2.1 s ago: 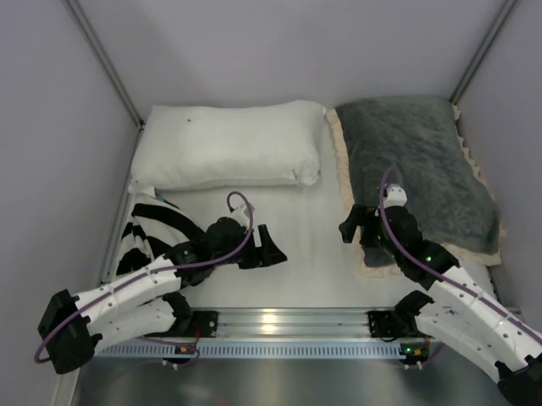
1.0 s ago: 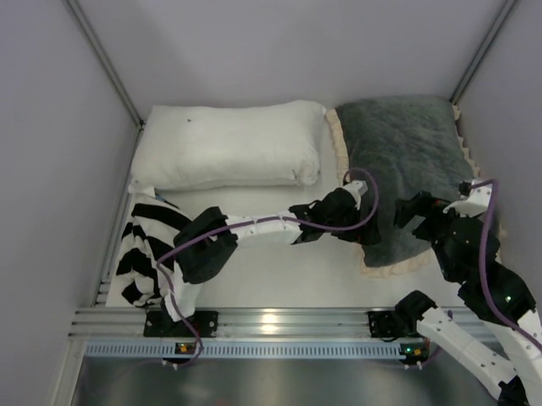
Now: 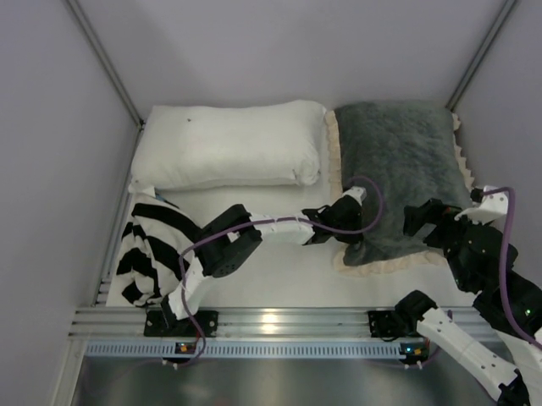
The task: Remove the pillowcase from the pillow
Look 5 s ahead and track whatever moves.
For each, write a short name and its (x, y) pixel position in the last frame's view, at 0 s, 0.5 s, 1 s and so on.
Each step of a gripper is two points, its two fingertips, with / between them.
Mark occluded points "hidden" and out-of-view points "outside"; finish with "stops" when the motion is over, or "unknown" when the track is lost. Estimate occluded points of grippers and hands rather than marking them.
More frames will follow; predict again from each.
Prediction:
grey and cream ruffled pillowcase: (401, 184) (363, 212) (335, 231) (334, 225) (305, 230) (285, 251) (265, 263) (250, 268) stops
plain white pillow: (229, 145) (223, 148) (211, 153) (210, 154) (208, 156) (203, 162) (207, 164) (212, 164) stops
robot's left gripper: (361, 238)/(361, 238) (295, 215)/(295, 215) (282, 204)/(282, 204) (337, 178)/(337, 178) (311, 155)/(311, 155) (310, 155)/(310, 155) (302, 179)/(302, 179) (218, 199)/(218, 200) (226, 197)/(226, 197) (214, 194)/(214, 194) (212, 193)/(212, 193)
robot's right gripper: (408, 206)/(444, 213) (366, 216)/(400, 217) (342, 233)/(370, 232) (338, 217)/(367, 216) (330, 212)/(358, 209) (289, 239)/(311, 228) (325, 207)/(355, 204) (309, 163)/(336, 170) (301, 158)/(320, 170) (307, 158)/(319, 167) (313, 154)/(319, 161)

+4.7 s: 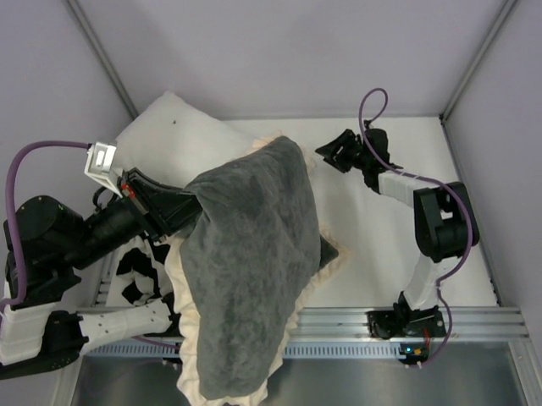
grey and cream ruffled pillowcase: (250, 267) (250, 267) (250, 267) (260, 251) (259, 257) (282, 265) (309, 272) (305, 272) (298, 271) (295, 271) (305, 273)
plain white pillow: (212, 164) (212, 164) (212, 164) (216, 154) (229, 136) (233, 135) stops
robot's left gripper: (213, 193)/(213, 193) (215, 192)/(215, 192) (215, 192)/(215, 192) (225, 200)/(225, 201) (210, 216)/(210, 216) (215, 205)/(216, 206) (291, 177)/(292, 177) (308, 132)/(308, 132) (368, 185)/(368, 185) (334, 194)/(360, 196) (315, 226)/(342, 234)
robot's right gripper: (316, 152)/(323, 159) (304, 158)/(309, 165) (297, 159)/(297, 159) (303, 120)/(303, 120) (324, 84)/(325, 85) (345, 106)/(369, 120) (321, 237)/(321, 236) (243, 251)/(243, 251) (346, 210)/(371, 219) (372, 203)/(403, 212) (369, 203)/(398, 211)

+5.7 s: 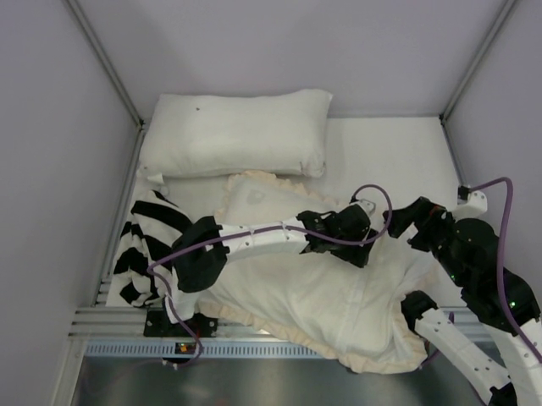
grey and cream ruffled pillowcase: (315, 273) (307, 270) (287, 258) (284, 256) (284, 256) (286, 256) (286, 256) (283, 256) (279, 256) (275, 255) (274, 254)
cream pillow with yellow edge: hidden (307, 267) (287, 254) (285, 252) (285, 252) (287, 252) (287, 252) (283, 251) (276, 249) (271, 247) (271, 244)
black and white striped cloth: (161, 249) (155, 249) (141, 249) (139, 250) (139, 250) (139, 250) (139, 250) (137, 249) (134, 249) stops
robot's left gripper: (342, 251)/(365, 262) (324, 241)/(325, 241) (295, 225)/(296, 225) (299, 224)/(301, 224) (316, 215)/(330, 217) (334, 230)/(352, 234) (338, 232)/(364, 238) (347, 234)/(347, 234) (320, 233)/(321, 233) (313, 233)/(313, 233) (307, 233)/(307, 233)
robot's right gripper: (386, 211)/(414, 220) (368, 214)/(399, 223) (342, 216)/(372, 221) (343, 214)/(367, 219) (367, 227)/(369, 227) (372, 229)/(373, 229) (374, 228)/(374, 228) (373, 229)/(374, 229) (370, 228)/(370, 228) (361, 207)/(361, 207) (358, 205)/(358, 205)

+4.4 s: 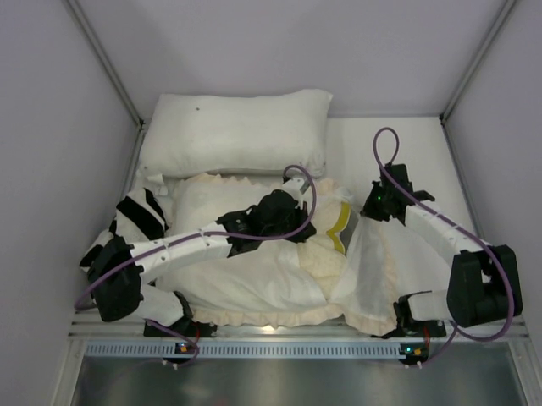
grey and cream ruffled pillowcase: (275, 255) (274, 254) (273, 253) (271, 250) (268, 247) (264, 242) (256, 239) (258, 240) (261, 245) (264, 249) (264, 249)
cream pillow with yellow edge: (271, 248) (271, 245) (271, 241) (271, 236) (271, 231) (269, 225) (271, 220) (271, 222) (271, 229) (271, 235) (271, 236)
robot's left gripper: (314, 232)/(314, 232) (307, 234)/(308, 234) (319, 217)/(320, 217) (320, 195)/(321, 195) (317, 184)/(317, 184) (311, 176)/(311, 176) (308, 161)/(309, 161) (311, 170)/(312, 170) (322, 195)/(322, 195) (321, 197)/(324, 197) (306, 196)/(328, 201)
robot's right gripper: (363, 213)/(363, 213) (362, 200)/(362, 200) (354, 193)/(375, 201) (354, 240)/(370, 244) (354, 251)/(369, 254) (353, 251)/(368, 255) (351, 261)/(367, 266) (352, 211)/(373, 212) (331, 177)/(349, 187) (319, 181)/(330, 187) (327, 189)/(328, 189)

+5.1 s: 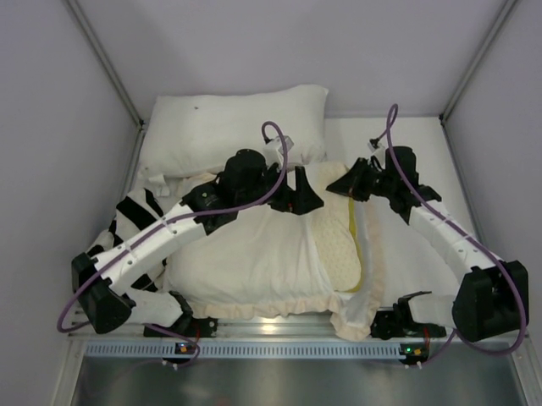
grey and cream ruffled pillowcase: (264, 250) (266, 248) (271, 243) (271, 243) (268, 242) (266, 242) (263, 244) (260, 251) (258, 255) (257, 256) (252, 257)
cream pillow with yellow edge: (271, 237) (277, 236) (290, 230) (293, 230) (293, 231) (294, 232) (293, 235) (291, 243) (290, 249) stops
robot's left gripper: (300, 197)/(322, 202) (300, 237)/(315, 240) (320, 286)/(342, 298) (329, 293)/(356, 302) (341, 291)/(341, 291) (297, 285)/(297, 285) (303, 256)/(332, 270) (298, 180)/(330, 190) (301, 193)/(329, 203) (318, 195)/(343, 205) (299, 187)/(299, 187)
robot's right gripper: (329, 188)/(329, 188) (336, 187)/(337, 187) (350, 182)/(351, 183) (353, 183)/(354, 183) (354, 184)/(355, 185) (356, 182)/(356, 183) (355, 194)/(356, 195) (357, 211)/(358, 211) (356, 213)/(357, 213) (356, 214)/(357, 214) (358, 216)/(359, 217)

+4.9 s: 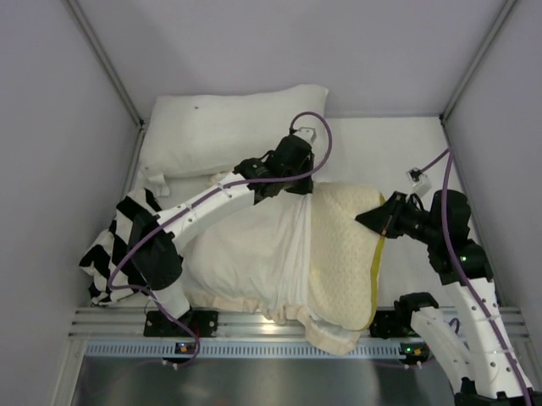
cream pillow with yellow edge: (291, 251) (293, 252) (293, 247) (298, 239) (299, 236) (304, 229) (318, 219) (320, 223) (313, 228) (313, 230) (317, 225)
robot's left gripper: (311, 186)/(311, 186) (267, 208)/(269, 208) (266, 215)/(289, 217) (268, 275)/(292, 279) (274, 276)/(298, 279) (280, 280)/(280, 280) (265, 280)/(272, 280) (272, 234)/(303, 239) (268, 183)/(298, 189) (280, 184)/(280, 184) (245, 190)/(245, 190)
robot's right gripper: (358, 217)/(359, 217) (358, 212)/(359, 212) (354, 206)/(355, 206) (351, 193)/(352, 194) (348, 192)/(349, 193) (350, 182)/(351, 183) (368, 159)/(368, 160) (370, 174)/(371, 175) (356, 181)/(357, 181) (355, 184)/(356, 185) (358, 175)/(359, 175)

